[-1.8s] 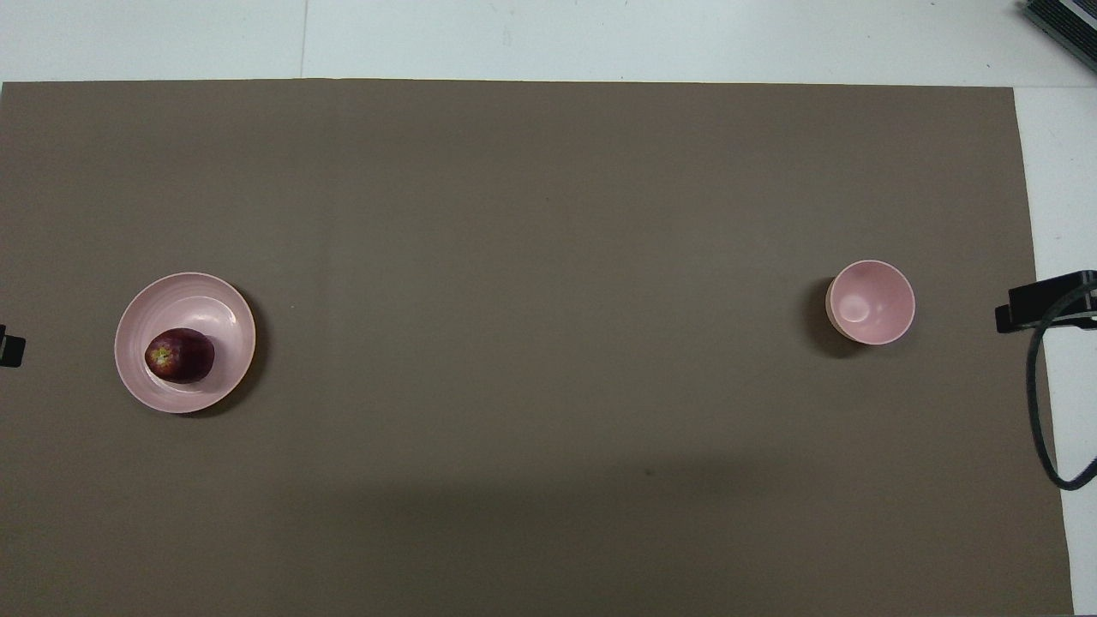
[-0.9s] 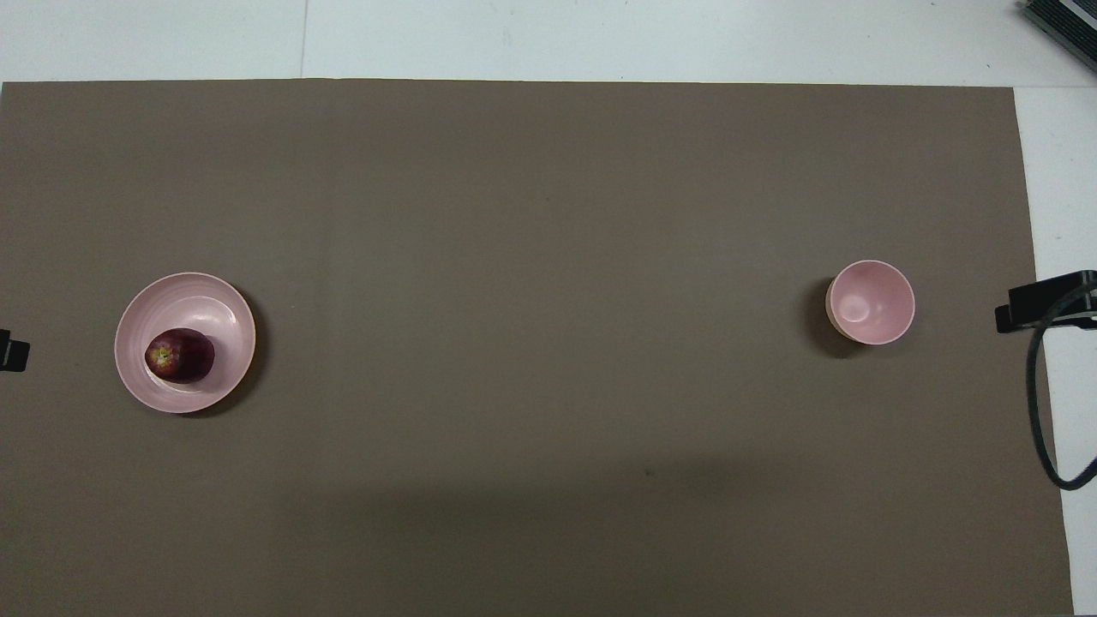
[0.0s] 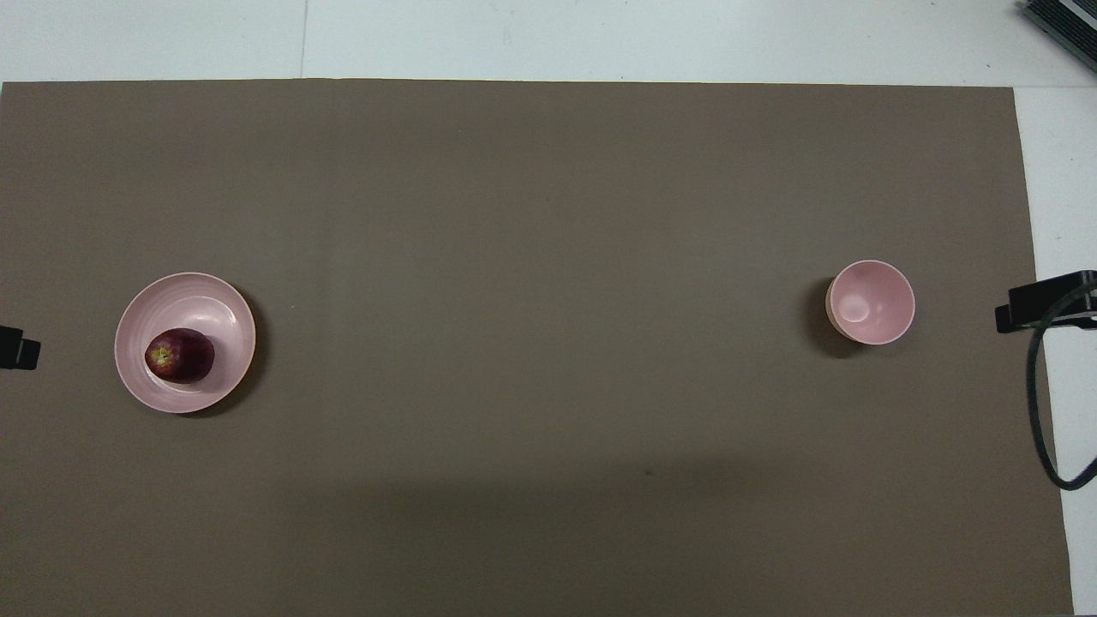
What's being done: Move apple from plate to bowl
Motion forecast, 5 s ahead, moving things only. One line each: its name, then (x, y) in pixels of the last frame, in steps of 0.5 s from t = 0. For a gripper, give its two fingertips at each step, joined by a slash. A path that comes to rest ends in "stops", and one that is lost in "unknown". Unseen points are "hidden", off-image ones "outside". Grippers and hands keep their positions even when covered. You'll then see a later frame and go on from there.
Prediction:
dark red apple: (180, 355) (180, 355) (180, 355) (180, 355) (180, 355) (180, 355) (180, 355) (180, 354) (180, 352) (184, 342) (204, 327)
robot's left gripper: (78, 334)/outside (132, 315)/(48, 317) (164, 327)/(90, 327) (193, 339)/(127, 337) (197, 351)/(132, 349) (201, 359)/(137, 357) (199, 359)/(146, 357) (198, 357)/(149, 355) (197, 355)/(148, 353) (196, 344)/(146, 341) (217, 329)/(169, 329)

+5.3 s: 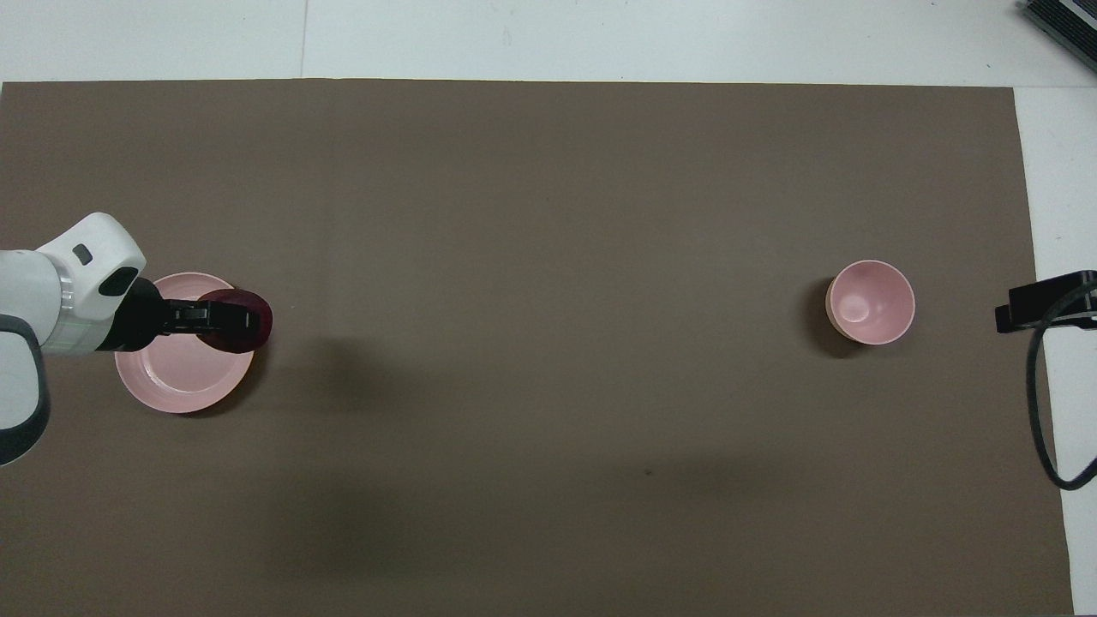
dark red apple: (235, 320) (326, 314) (387, 321) (435, 326) (463, 325) (509, 321) (532, 315) (550, 312) (583, 303) (588, 292) (588, 290)
robot's left gripper: (256, 320)/(211, 323) (341, 311)/(303, 318) (401, 318)/(361, 324) (453, 324)/(410, 331) (487, 322)/(448, 334) (538, 309)/(500, 325) (547, 309)/(508, 325) (578, 308)/(537, 325) (610, 295)/(567, 313) (609, 283)/(566, 302) (610, 282)/(567, 302)
robot's right gripper: outside/(1007, 319) outside/(1007, 319) outside/(1007, 319) outside/(1007, 319) outside/(1008, 319) (1031, 306)/(943, 293) (880, 315)/(824, 263) (764, 290)/(734, 211) (669, 295)/(642, 214) (639, 312)/(611, 231) (628, 324)/(597, 242)

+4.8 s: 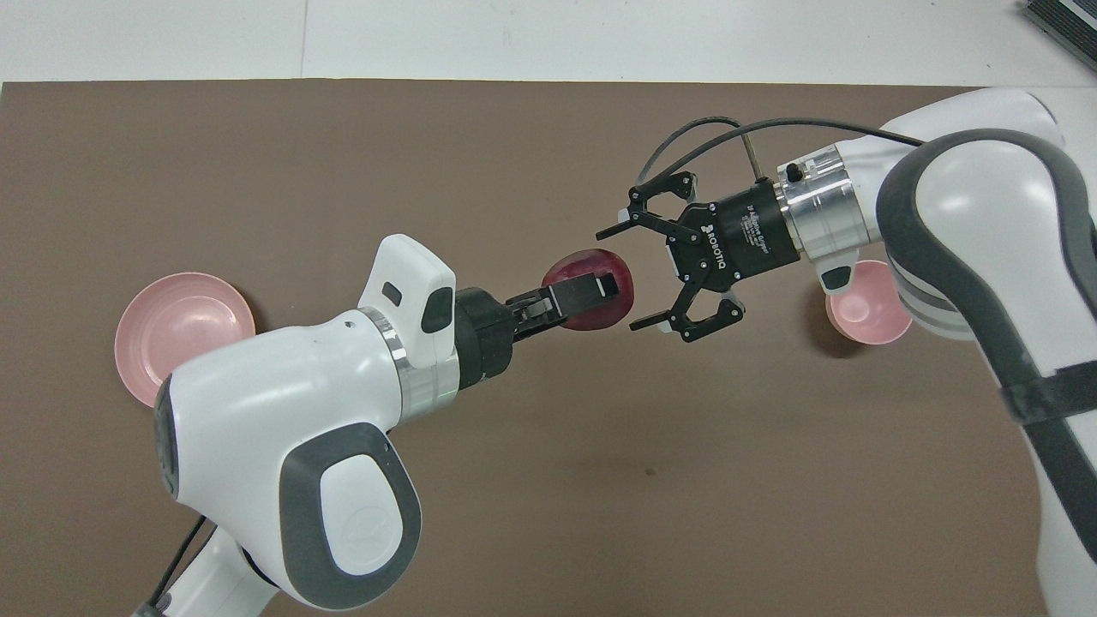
dark red apple: (588, 290) (589, 290) (592, 293) (595, 292) (624, 285) (694, 289) (763, 293) (885, 297) stops
robot's left gripper: (610, 282)/(566, 302) (610, 282)/(567, 303) (613, 285)/(570, 305) (614, 285)/(571, 306) (613, 278)/(557, 307) (586, 307)/(526, 325) (406, 332)/(337, 334) (271, 301)/(191, 299) (121, 304)/(15, 299) (73, 299)/outside (56, 318)/outside
robot's right gripper: (629, 323)/(598, 242) (612, 333)/(579, 252) (602, 337)/(569, 260) (598, 332)/(570, 264) (619, 322)/(592, 254) (718, 312)/(683, 259) (839, 308)/(789, 283) (908, 292)/(854, 289) (916, 301)/(864, 306) (910, 293)/(859, 299) (907, 295)/(856, 301)

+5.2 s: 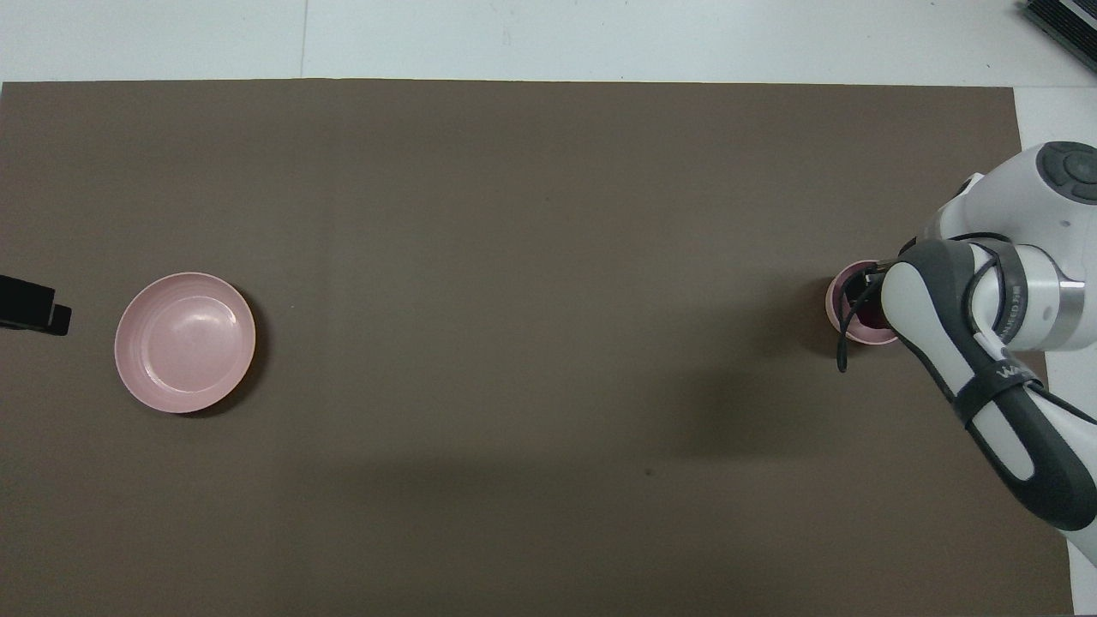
robot's right gripper: (906, 295)/(855, 301) (905, 295)/(854, 301) (907, 285)/(855, 291) (897, 290)/(847, 295) (895, 290)/(845, 296) (892, 293)/(842, 298) (892, 293)/(842, 297) (898, 291)/(839, 297) (905, 281)/(844, 287) (942, 257)/(872, 259) (944, 273)/(862, 269)

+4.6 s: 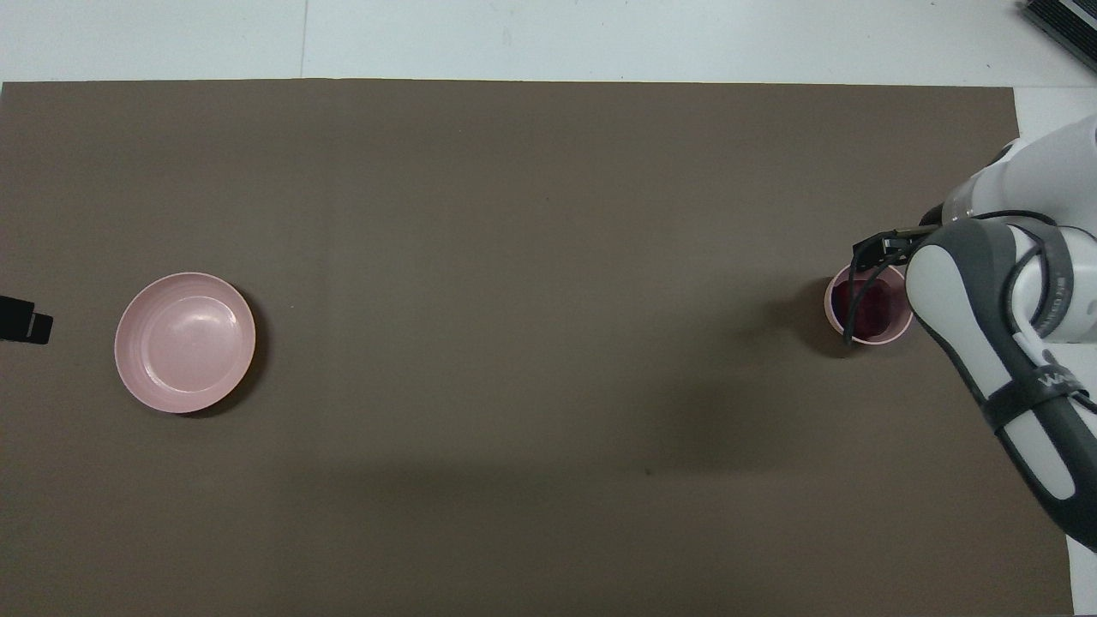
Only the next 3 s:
robot's right gripper: (944, 259)/(870, 259) (967, 278)/(881, 274) (1094, 316)/(986, 308) outside/(1012, 338) outside/(1004, 331) outside/(1011, 341) outside/(1011, 341)

